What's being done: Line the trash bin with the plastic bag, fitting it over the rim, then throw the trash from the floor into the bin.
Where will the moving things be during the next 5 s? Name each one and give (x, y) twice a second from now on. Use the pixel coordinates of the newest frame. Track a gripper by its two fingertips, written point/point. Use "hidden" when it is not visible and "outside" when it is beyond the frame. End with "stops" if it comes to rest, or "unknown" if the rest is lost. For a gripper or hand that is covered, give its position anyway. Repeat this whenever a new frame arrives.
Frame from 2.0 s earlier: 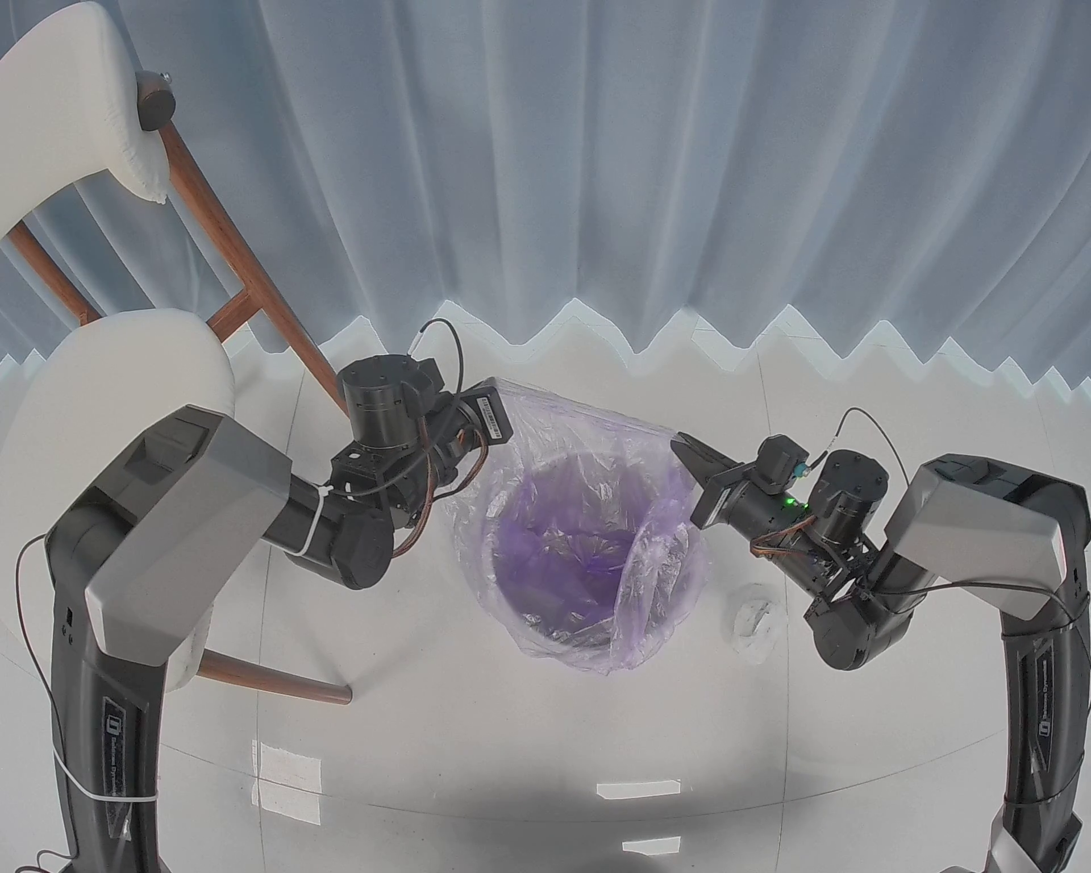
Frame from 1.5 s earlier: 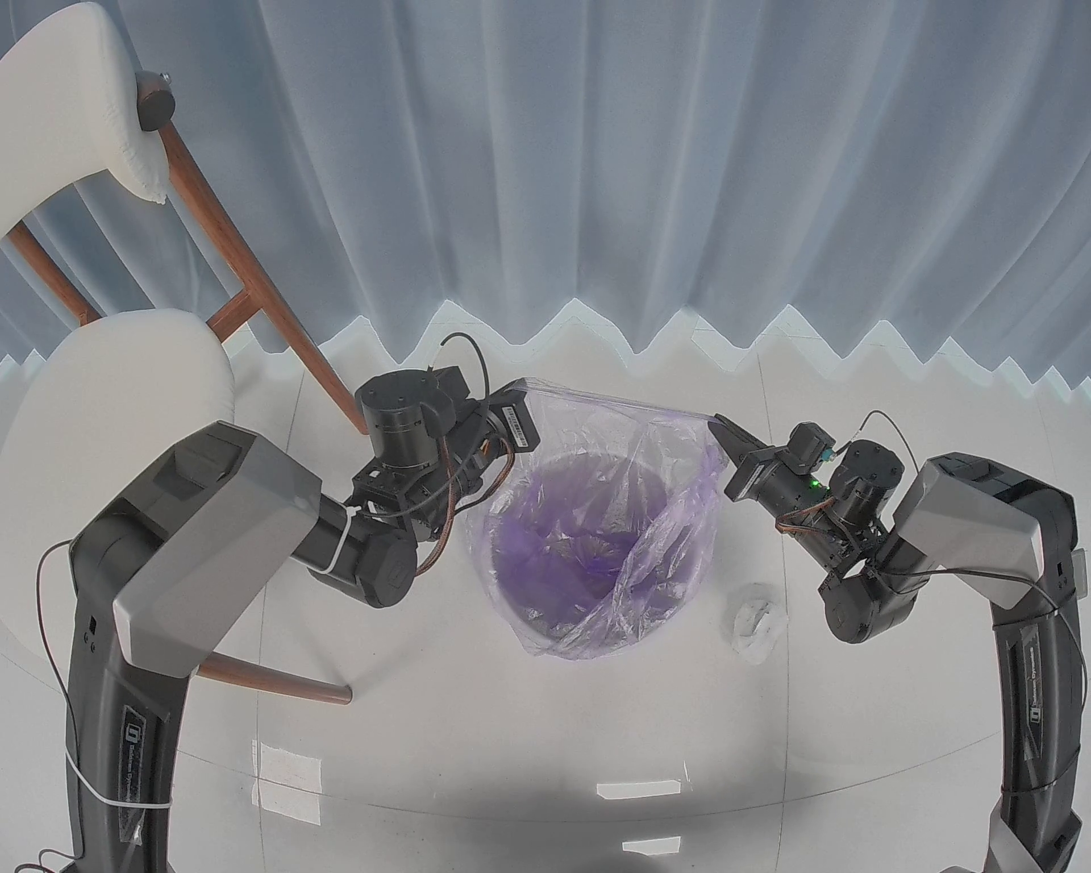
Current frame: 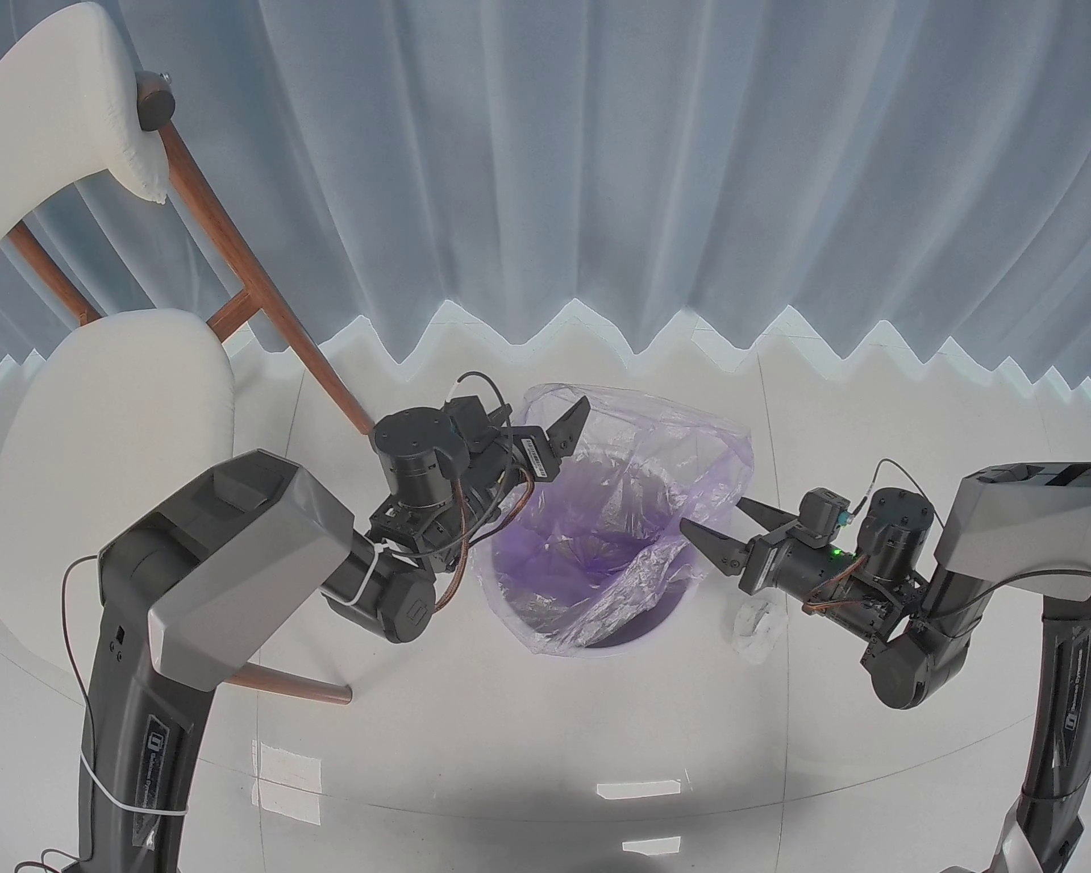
translucent purple plastic bag: (607, 515) (605, 515) (614, 520) (602, 539) (598, 544) (597, 537) (597, 541) (596, 541) (594, 538) (592, 527) (598, 527)
robot's left gripper: (510, 406)/(583, 401) (510, 407)/(583, 402) (501, 421)/(575, 417) (488, 418)/(562, 413) stops
robot's right gripper: (686, 526)/(739, 507) (700, 514)/(703, 512) (734, 575)/(738, 574) (735, 640)/(739, 638) (721, 633)/(725, 632) (725, 565)/(729, 564) (714, 622)/(773, 609) (699, 577)/(759, 540) (661, 554)/(714, 514) (690, 452)/(693, 451) (706, 436)/(709, 437)

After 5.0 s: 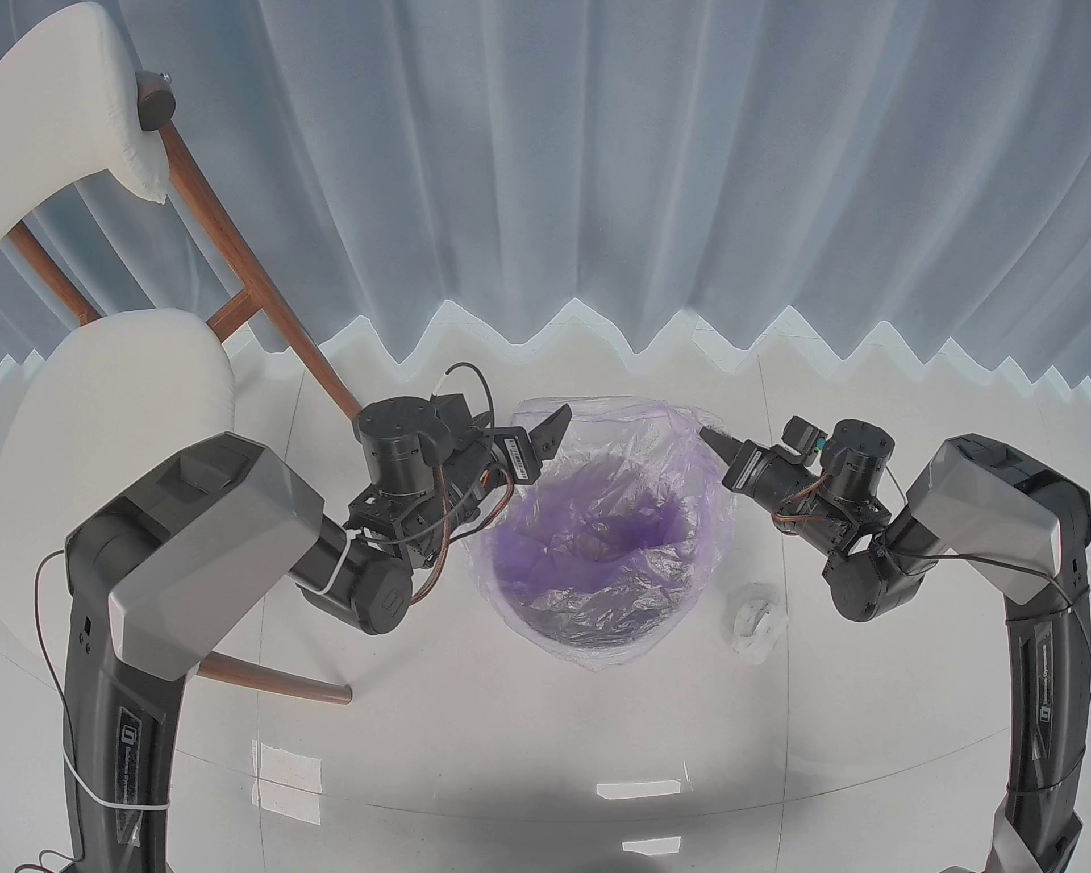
robot's left gripper: (489, 413)/(564, 408) (490, 415)/(565, 411) (490, 417)/(565, 412) (483, 413)/(557, 407) (440, 398)/(511, 388) (458, 399)/(525, 392) (445, 406)/(513, 402) (415, 451)/(486, 452) (461, 406)/(531, 403) (488, 427)/(552, 425) (476, 458)/(538, 455)
robot's right gripper: (706, 436)/(709, 437) (695, 467)/(697, 469) (697, 485)/(700, 492) (732, 450)/(741, 500) (801, 424)/(827, 455) (857, 353)/(880, 388) (868, 338)/(890, 373) (858, 353)/(884, 382) (861, 351)/(887, 379) (872, 341)/(898, 370) (874, 341)/(900, 370)

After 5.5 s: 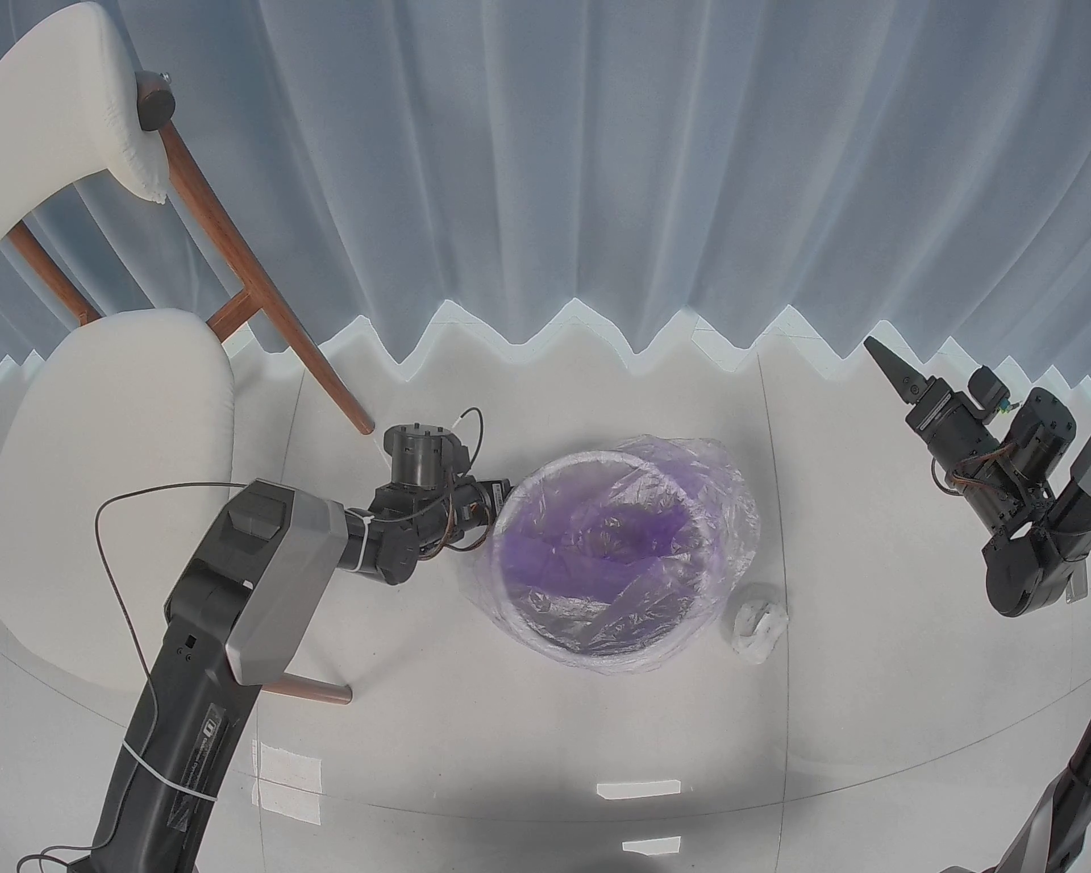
translucent purple plastic bag: (614, 551) (615, 551) (615, 551) (610, 546) (605, 545) (602, 547) (606, 547) (609, 546) (607, 508) (605, 471) (605, 467)
crumpled white tissue: (759, 631) (759, 631) (759, 631) (759, 631) (759, 631) (759, 631) (759, 631) (759, 631) (755, 600) (752, 569) (752, 568)
robot's left gripper: (478, 487)/(539, 483) (467, 404)/(531, 390) (411, 381)/(487, 358) (282, 297)/(361, 271) (295, 288)/(381, 263) (310, 296)/(398, 274) (303, 277)/(394, 257) (309, 244)/(402, 222) (272, 194)/(359, 167) (216, 158)/(294, 121) (194, 136)/(268, 96)
robot's right gripper: (870, 347)/(898, 375) (857, 366)/(888, 391) (794, 460)/(835, 468) (709, 521)/(758, 517) (726, 491)/(776, 491) (716, 506)/(766, 506) (732, 507)/(780, 512) (783, 560)/(833, 570) (799, 560)/(855, 562) (775, 541)/(830, 540) (737, 532)/(792, 531)

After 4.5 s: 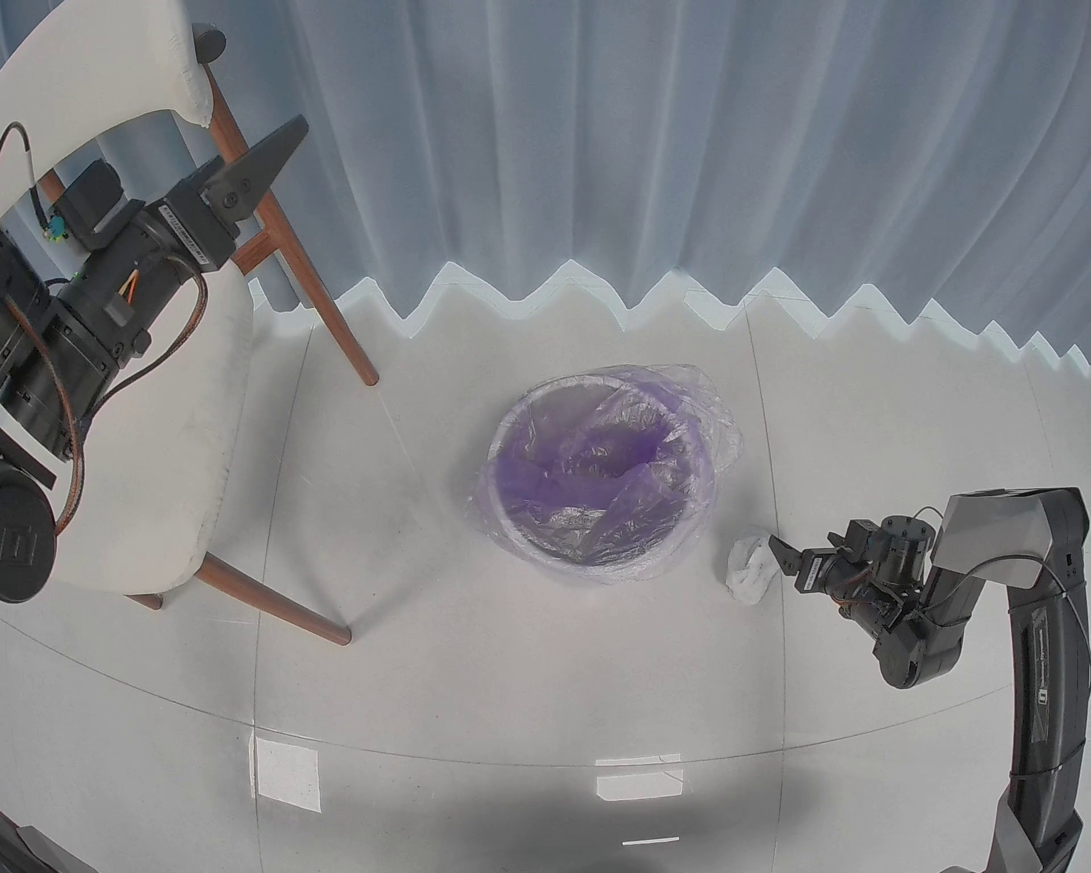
crumpled white tissue: (752, 569) (752, 568) (751, 567) (750, 564) (768, 541) (809, 470) (798, 422) (725, 415) (653, 408) (634, 421) (614, 435)
robot's left gripper: (216, 158)/(294, 121) (194, 136)/(268, 96) (195, 140)/(269, 101) (202, 145)/(277, 107) (203, 148)/(280, 109) (210, 203)/(291, 166) (243, 222)/(326, 191) (257, 233)/(342, 207) (291, 227)/(381, 202) (296, 225)/(387, 200) (304, 234)/(397, 212)
robot's right gripper: (775, 541)/(830, 540) (737, 532)/(792, 531) (723, 553)/(779, 552) (742, 554)/(755, 554) (764, 536)/(769, 536) (821, 444)/(826, 445) (807, 416)/(813, 416) (736, 396)/(741, 397) (657, 399)/(663, 399) (615, 398)/(621, 398) (611, 433)/(617, 433)

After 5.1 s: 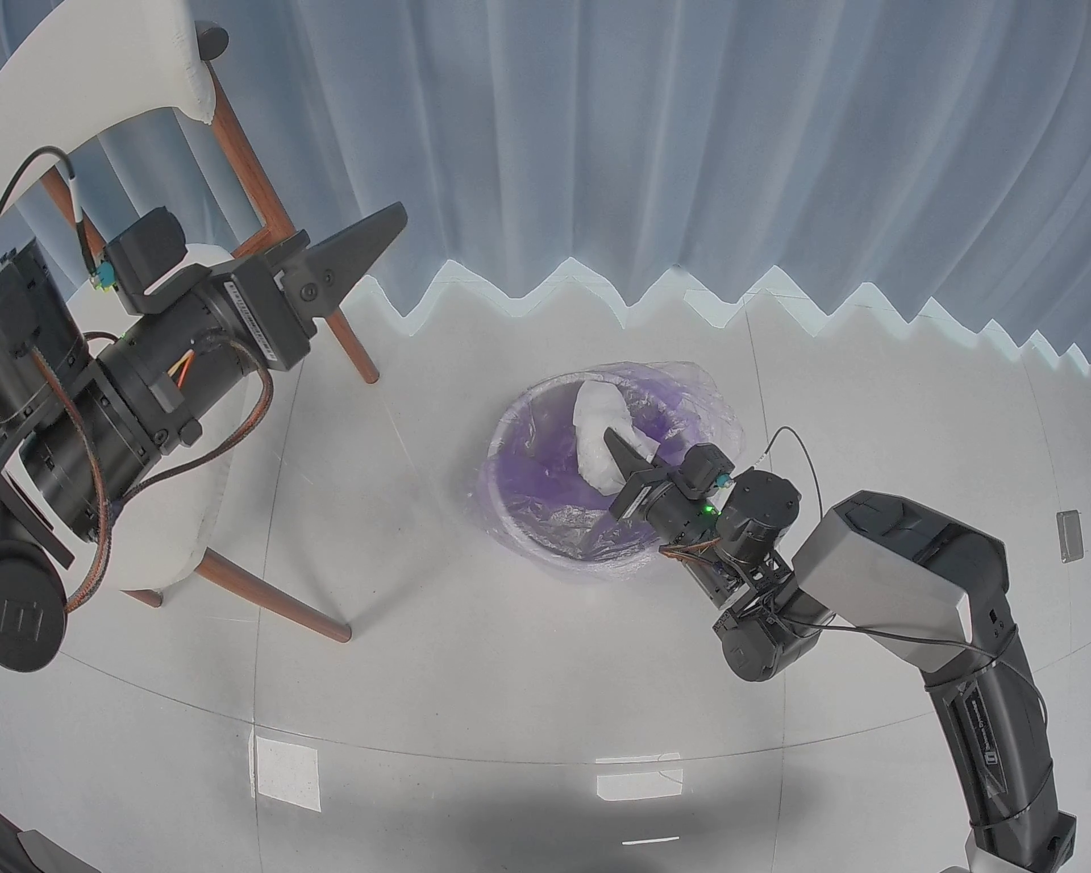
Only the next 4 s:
crumpled white tissue: (610, 438) (592, 472) (571, 481) stops
robot's left gripper: (302, 234)/(394, 211) (299, 232)/(391, 209) (299, 233)/(391, 211) (271, 222)/(363, 194) (104, 286)/(176, 252) outside/(35, 514) (36, 701)/(108, 734) (52, 726)/(134, 778) (31, 726)/(102, 753)
robot's right gripper: (611, 436)/(617, 436) (582, 445)/(640, 440) (583, 420)/(647, 416) (666, 428)/(732, 428) (883, 504)/(943, 492) (989, 590)/(1043, 564) (1008, 732)/(1067, 692) (1026, 731)/(1084, 693) (1028, 730)/(1086, 693)

